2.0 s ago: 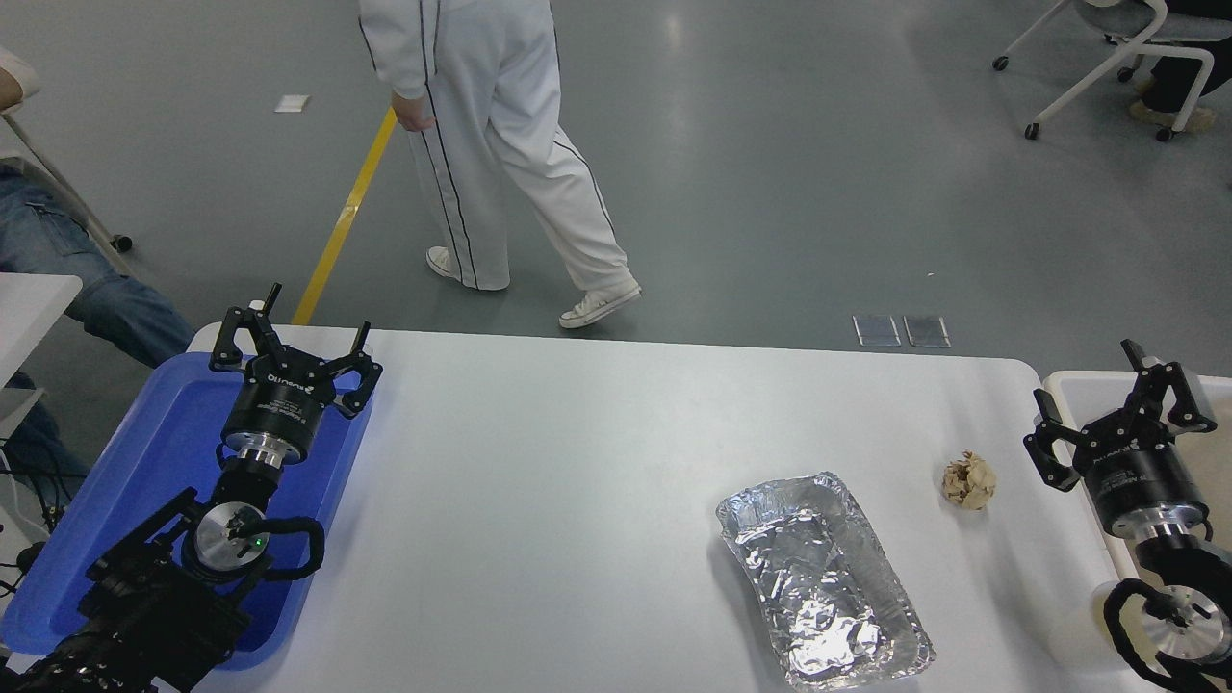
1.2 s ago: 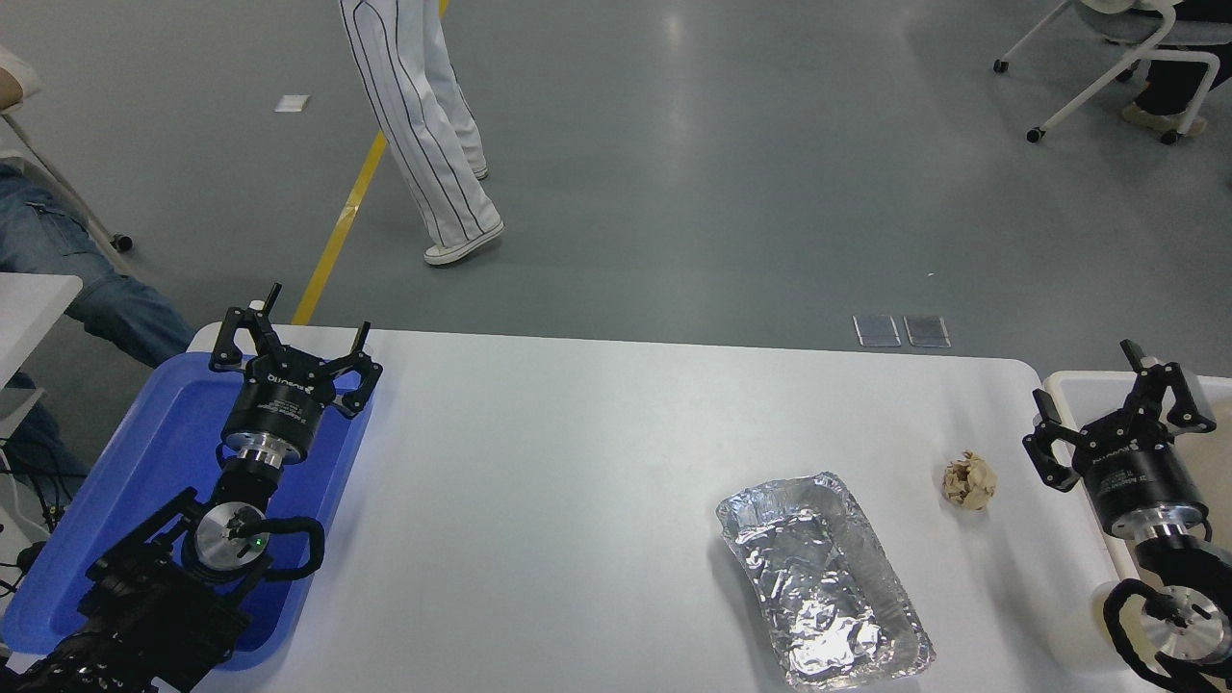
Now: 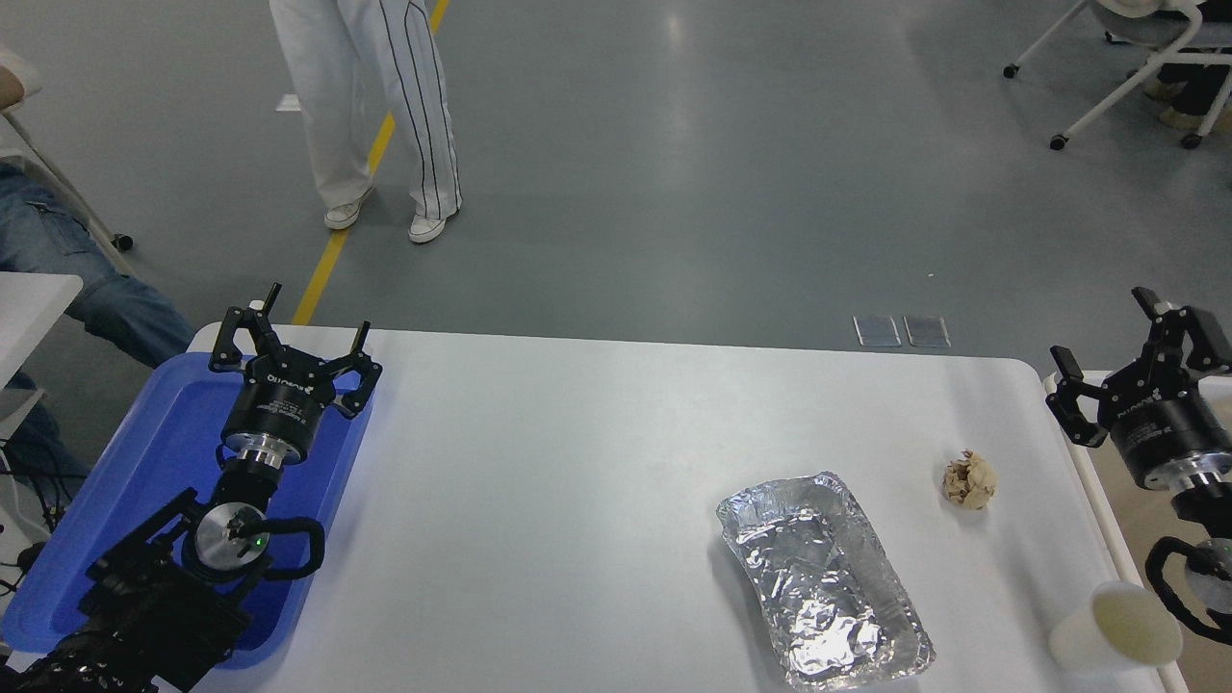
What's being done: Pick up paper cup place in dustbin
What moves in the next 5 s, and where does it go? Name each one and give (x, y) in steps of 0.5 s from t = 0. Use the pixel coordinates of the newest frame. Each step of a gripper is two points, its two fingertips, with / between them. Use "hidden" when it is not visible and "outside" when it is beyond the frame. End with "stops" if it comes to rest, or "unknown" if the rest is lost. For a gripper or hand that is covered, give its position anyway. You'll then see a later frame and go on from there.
robot's right gripper: (1128, 285)/(1054, 342) (1119, 305)/(1077, 374) (1149, 343)/(1139, 417) (1120, 414)/(1155, 486) (1139, 437)/(1213, 501) (1086, 309)/(1178, 344) (936, 268)/(1033, 263) (939, 331)/(1036, 307) (891, 291)/(987, 294) (899, 290)/(981, 302) (969, 425)/(1051, 422)

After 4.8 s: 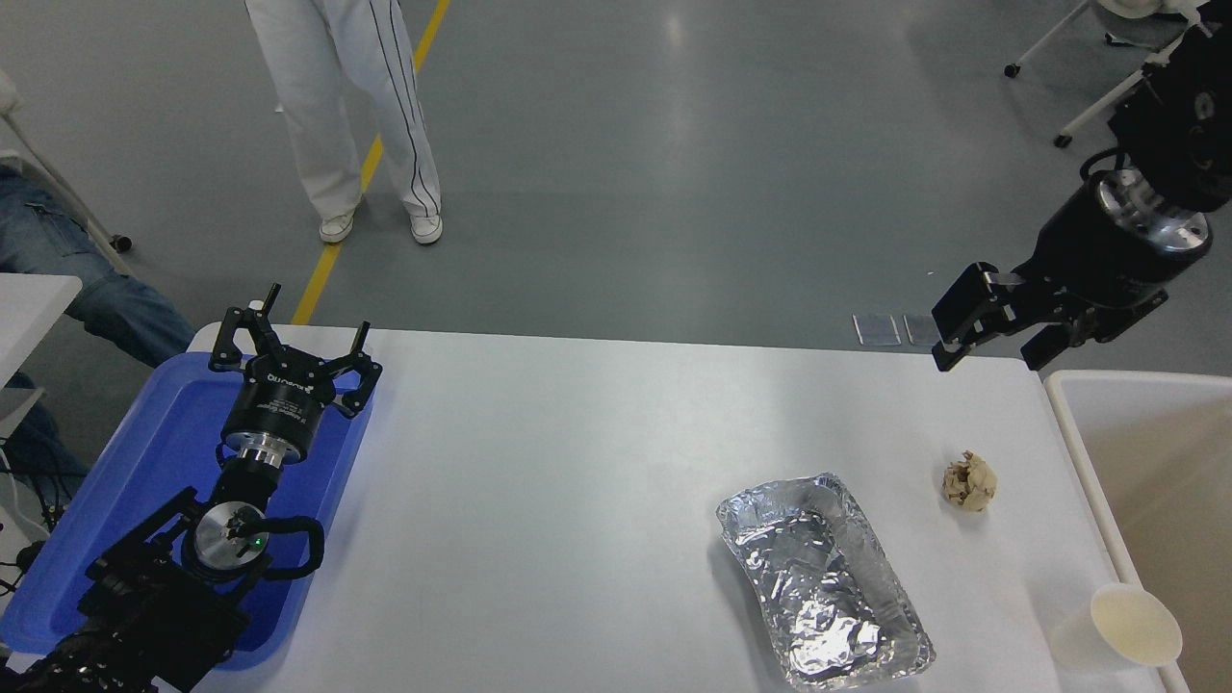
white paper cup: (1115, 631) (1115, 631) (1115, 631) (1115, 631) (1115, 631) (1115, 631) (1115, 631) (1105, 633) (1109, 602) (1143, 483) (1174, 376)
robot's right gripper: (948, 366)/(1031, 365) (1017, 493)/(1101, 491) (1080, 574)/(1168, 586) (1103, 607)/(1186, 618) (1134, 622)/(1217, 634) (1139, 632)/(1213, 643) (1169, 651)/(1169, 651) (1158, 659)/(1158, 659) (1170, 633)/(1170, 633) (1200, 501)/(1200, 501) outside

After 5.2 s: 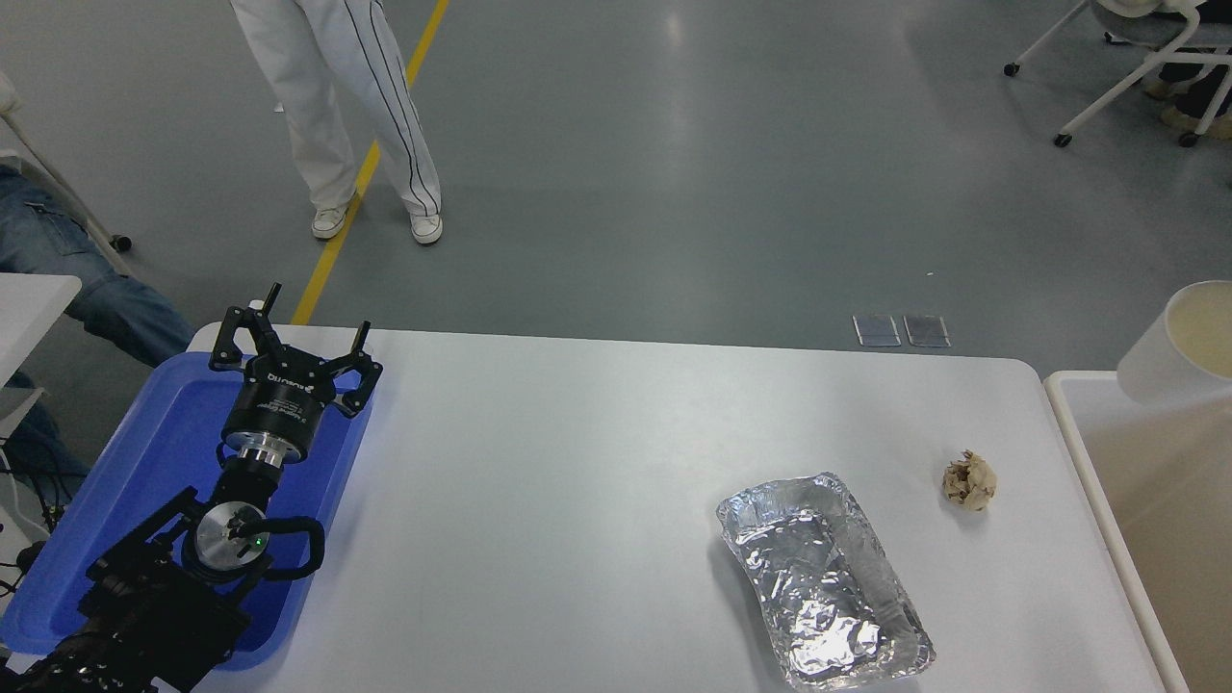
white paper cup: (1184, 343) (1203, 325) (1228, 393) hidden hidden hidden hidden hidden hidden hidden hidden

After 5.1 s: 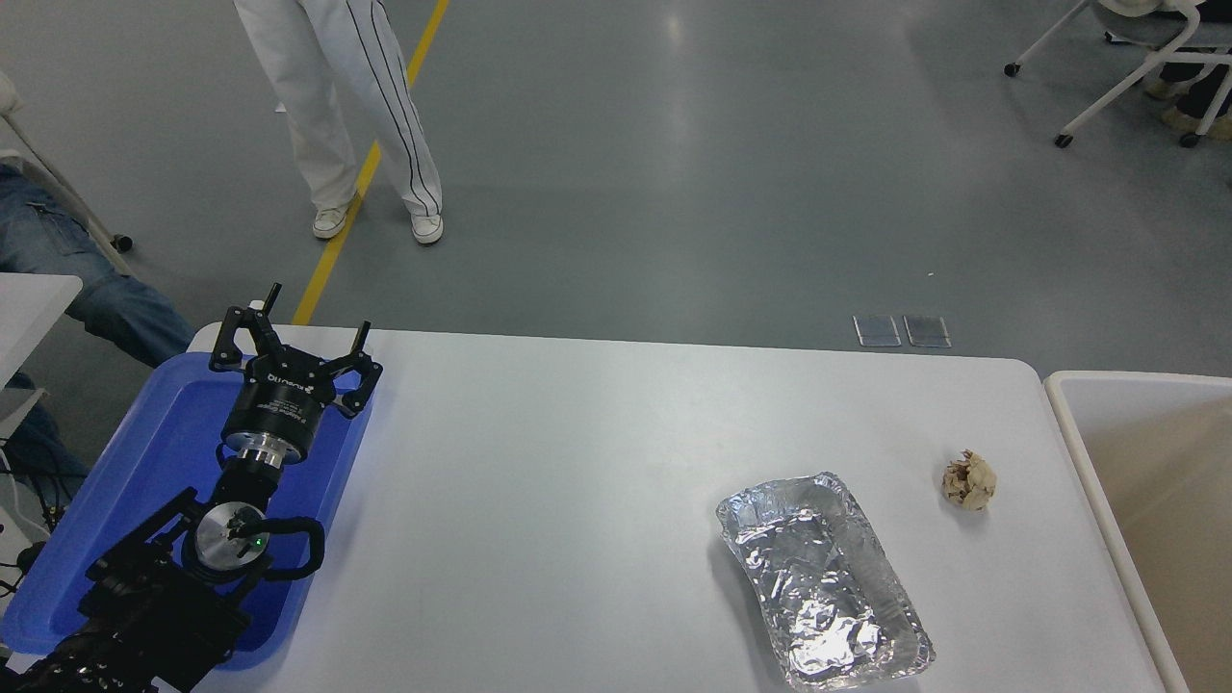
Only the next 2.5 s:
robot's right gripper: outside outside (1186, 528)/outside (1143, 523)/outside (1059, 490)/(1165, 516) (974, 400)/(1082, 404)

